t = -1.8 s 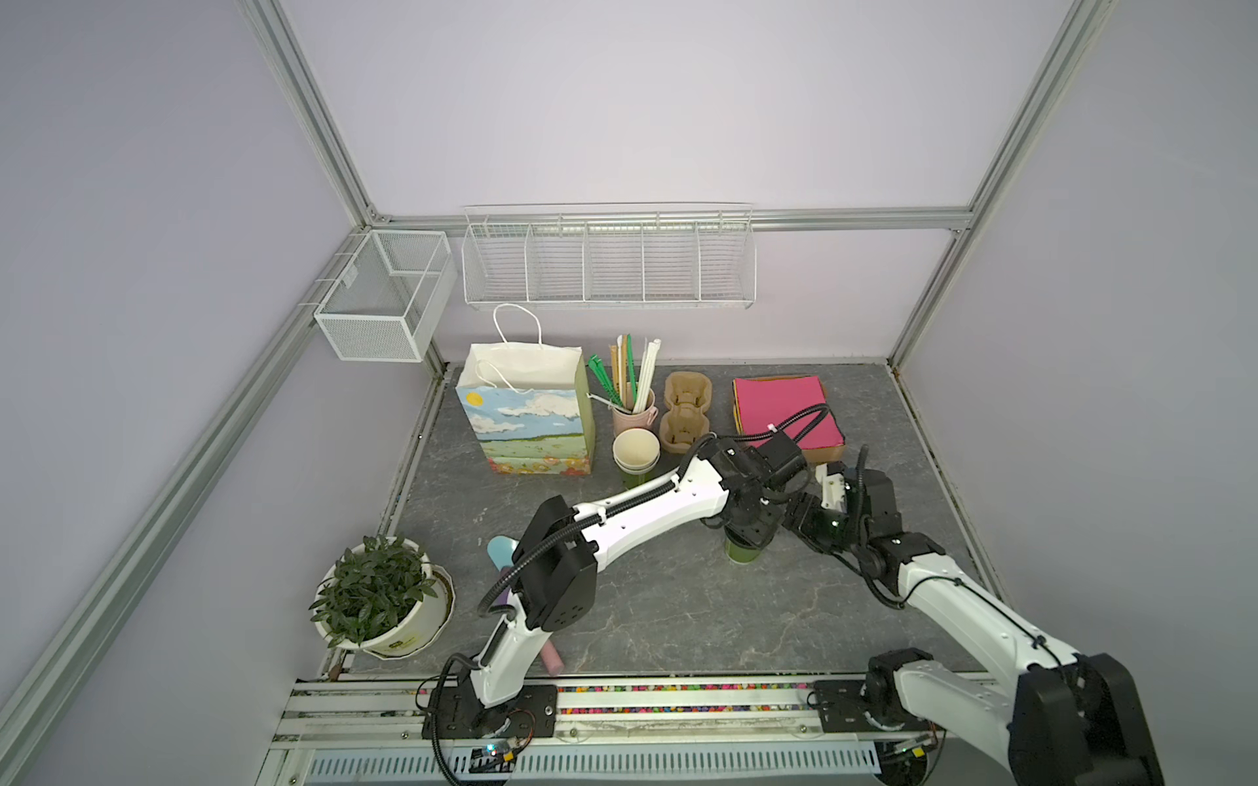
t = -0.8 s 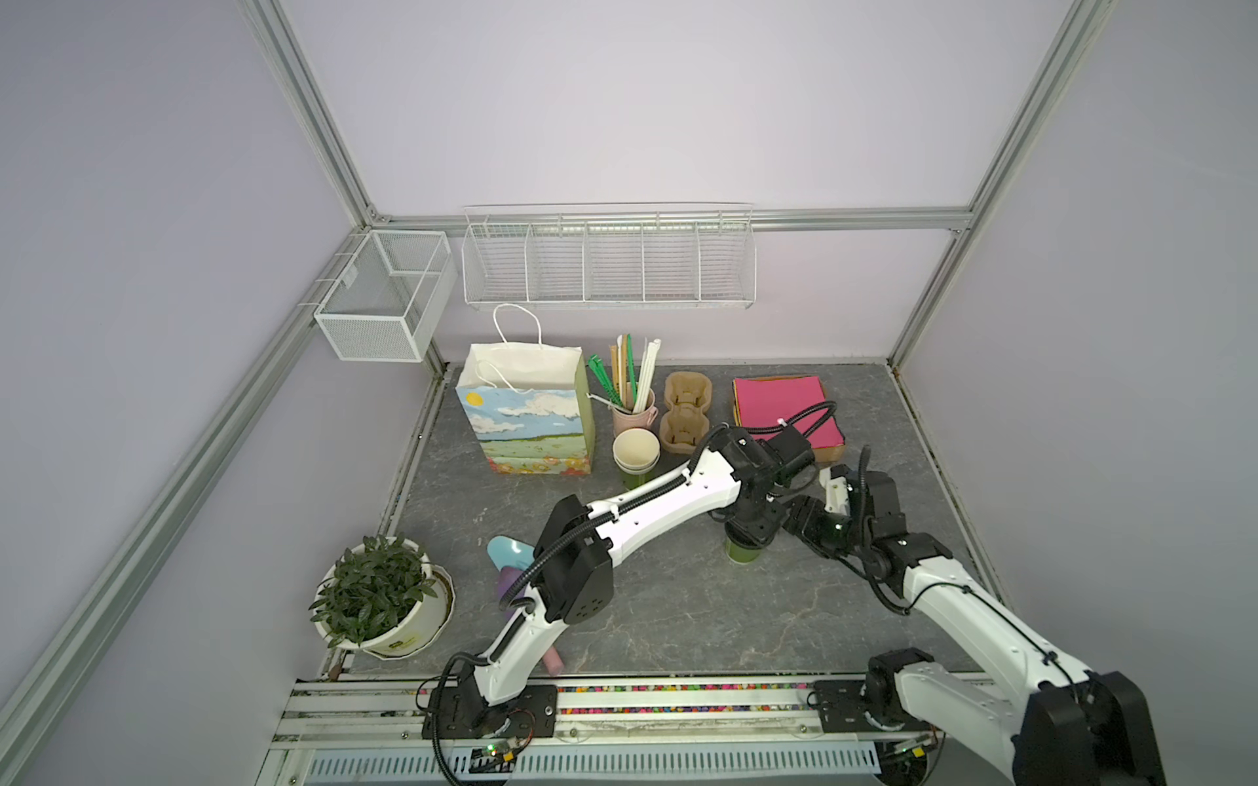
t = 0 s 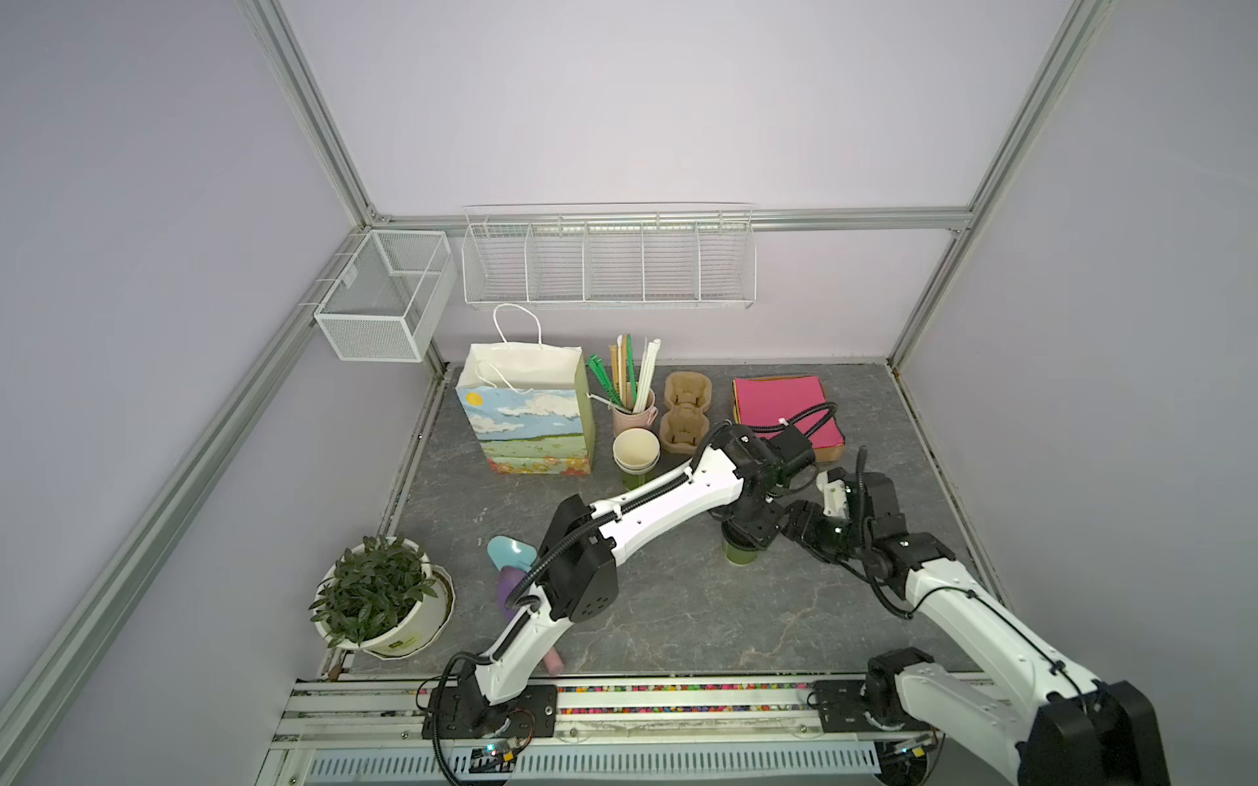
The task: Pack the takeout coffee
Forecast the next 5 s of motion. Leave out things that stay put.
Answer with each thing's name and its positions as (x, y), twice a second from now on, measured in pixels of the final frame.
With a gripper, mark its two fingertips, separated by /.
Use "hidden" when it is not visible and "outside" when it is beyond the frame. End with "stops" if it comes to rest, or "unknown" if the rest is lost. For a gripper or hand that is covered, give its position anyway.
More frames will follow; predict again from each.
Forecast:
green coffee cup with black lid: (743, 533) (743, 533) (743, 533) (742, 529) (743, 527) (743, 527) (743, 527) (743, 527) (743, 526) (750, 522) (825, 511)
robot's left gripper: (731, 517)/(766, 545) (730, 518)/(766, 546) (731, 518)/(768, 546) (735, 507)/(774, 536) (728, 501)/(768, 529) (713, 449)/(759, 475) (574, 436)/(636, 446) (523, 448)/(588, 448) stops
robot's right gripper: (769, 519)/(789, 533) (767, 519)/(788, 532) (769, 519)/(790, 532) (768, 522)/(790, 534) (769, 522)/(792, 534) (769, 501)/(800, 514) (736, 515)/(778, 512) (726, 526)/(769, 511) (729, 525)/(768, 512) (734, 523)/(769, 511) (825, 481)/(865, 485)

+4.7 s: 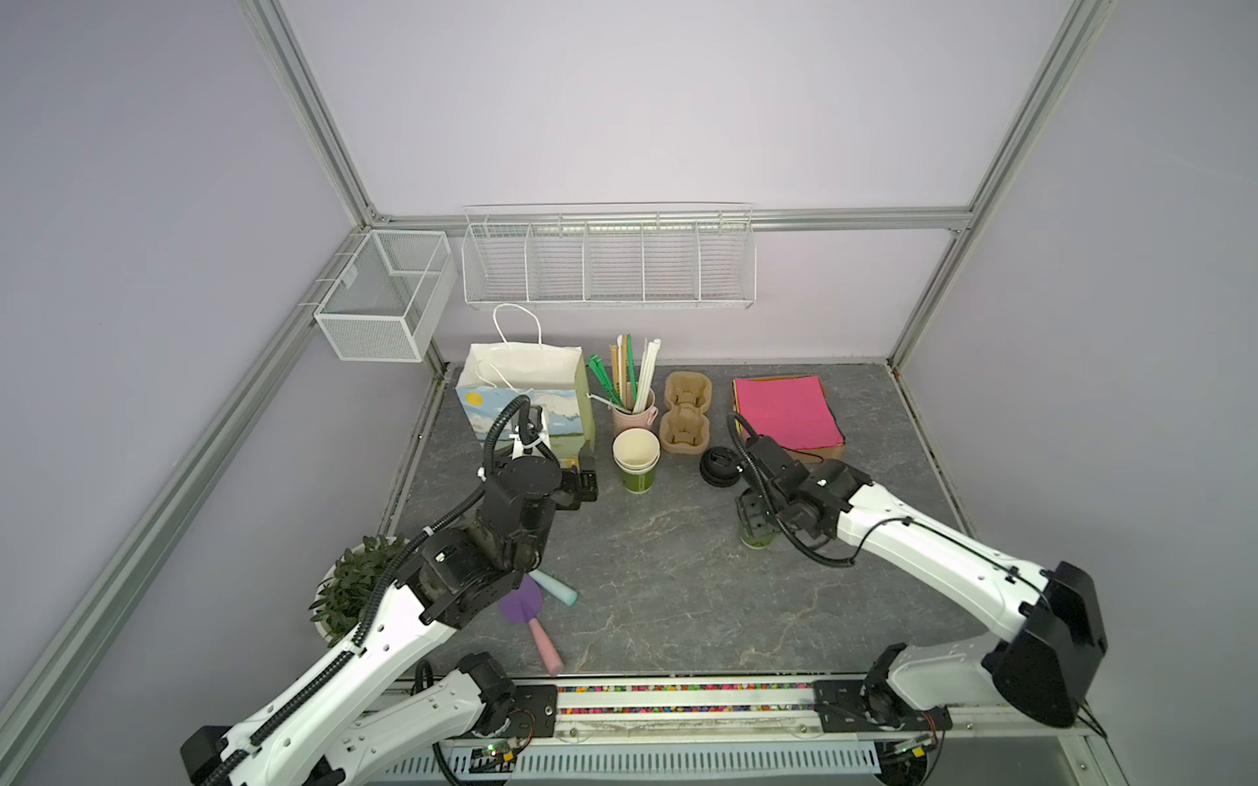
green coffee cup with black lid: (761, 517) (857, 507) (890, 533) (884, 534) (883, 534) (883, 534) hidden hidden hidden hidden hidden
robot's right gripper: (748, 514)/(784, 503) (854, 483)/(896, 491) (882, 515)/(922, 531) (869, 516)/(916, 536) (841, 465)/(896, 483) (711, 443)/(749, 442) (702, 435)/(722, 437) (697, 430)/(712, 432) stops

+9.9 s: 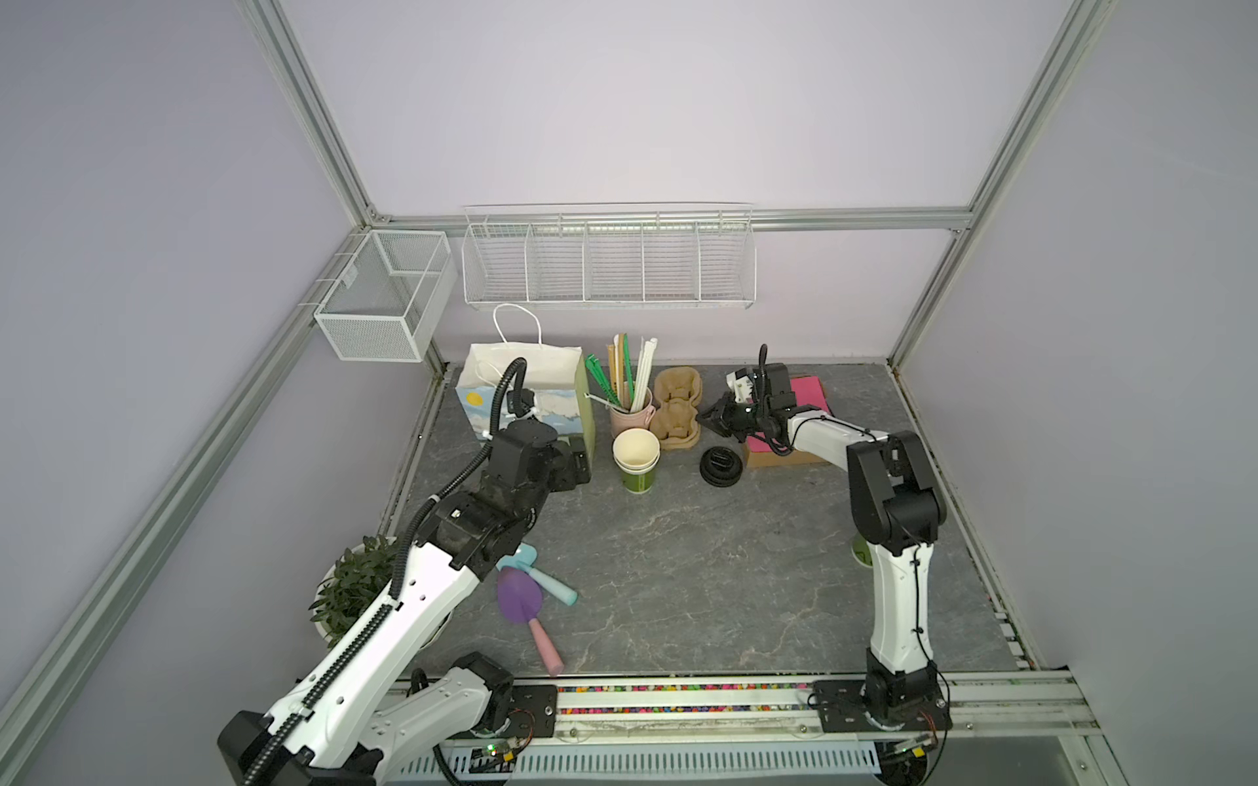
brown cardboard cup carrier: (676, 405) (676, 397) (693, 394) (735, 468) (753, 534) (753, 544) (762, 542) (773, 540) stops
robot's left gripper: (525, 448)/(580, 441) (526, 448)/(581, 442) (526, 448)/(581, 442) (527, 449)/(582, 443) (525, 449)/(581, 443) (526, 450)/(582, 444) (526, 450)/(582, 444) (526, 451)/(582, 444) (515, 450)/(574, 441) (425, 426)/(472, 381) (423, 416)/(457, 367)
robot's right gripper: (695, 417)/(695, 418) (695, 402)/(696, 403) (713, 400)/(714, 401) (764, 467)/(765, 468) (792, 547)/(793, 548) (799, 537)/(809, 542) (738, 510)/(753, 511) (756, 505)/(769, 507) (759, 494)/(781, 496) (698, 460)/(740, 455) (650, 393)/(695, 392)

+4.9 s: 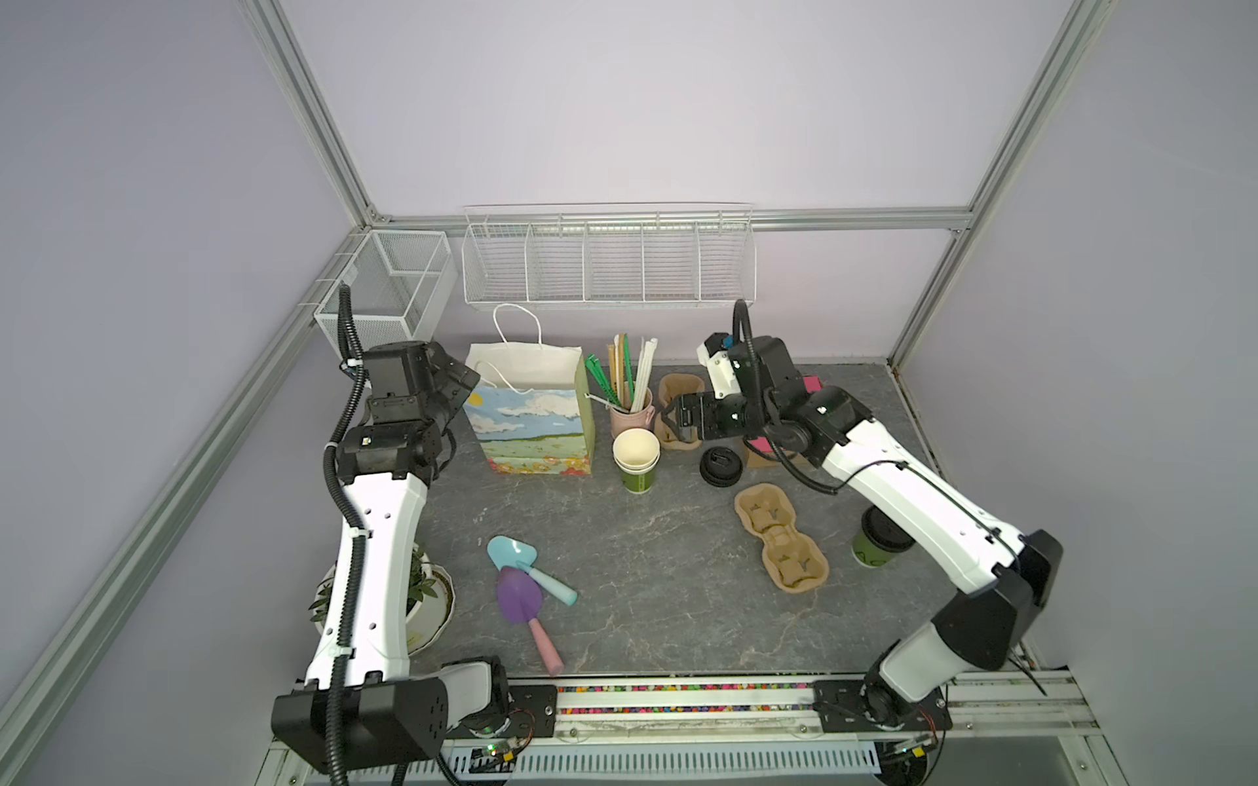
landscape-print paper bag: (527, 409) (527, 409) (527, 409) (527, 409) (527, 409) (525, 407) (523, 403) (522, 399) (522, 389) (543, 385) (604, 434)
robot's left gripper: (423, 416)/(458, 367) (420, 423)/(456, 375) (421, 417)/(455, 372) (439, 394)/(470, 362) (444, 396)/(471, 367) (449, 392)/(467, 373) (454, 387)/(463, 378) (457, 383)/(459, 381) (479, 365)/(481, 363) (489, 329)/(491, 327) (557, 318)/(560, 318)
robot's right gripper: (662, 415)/(706, 410) (599, 371)/(640, 376) (589, 394)/(632, 393) (610, 377)/(654, 371) (609, 388)/(652, 377) (607, 391)/(650, 378) (606, 392)/(649, 378) (604, 395)/(647, 379) (602, 388)/(646, 372) (609, 383)/(653, 366) (718, 374)/(769, 358)

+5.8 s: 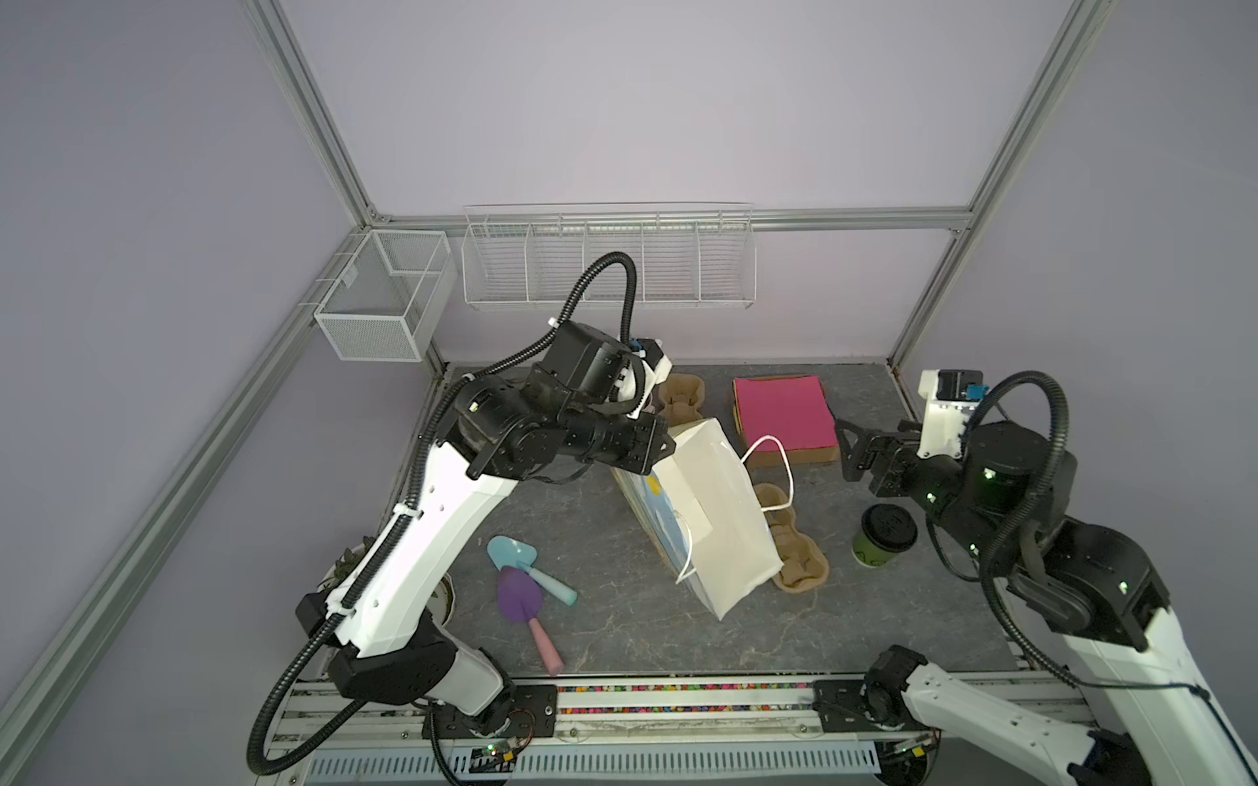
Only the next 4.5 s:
landscape-print paper bag: (702, 513) (731, 534) (729, 531) (718, 516) stops
robot's left gripper: (673, 451)/(675, 451) (691, 470)/(693, 471) (698, 466)/(700, 467) (694, 426)/(713, 430) (632, 430)/(665, 438) (645, 463)/(675, 469) (664, 462)/(666, 462) (639, 493)/(642, 493) (656, 492)/(658, 492) (667, 490)/(668, 489)
robot's right gripper: (836, 422)/(896, 424) (807, 462)/(863, 462) (807, 467)/(859, 469) (802, 471)/(852, 475) (795, 459)/(842, 462) (768, 423)/(800, 422) (771, 425)/(777, 425) (771, 452)/(773, 452) (756, 469)/(758, 469) (745, 465)/(747, 465)

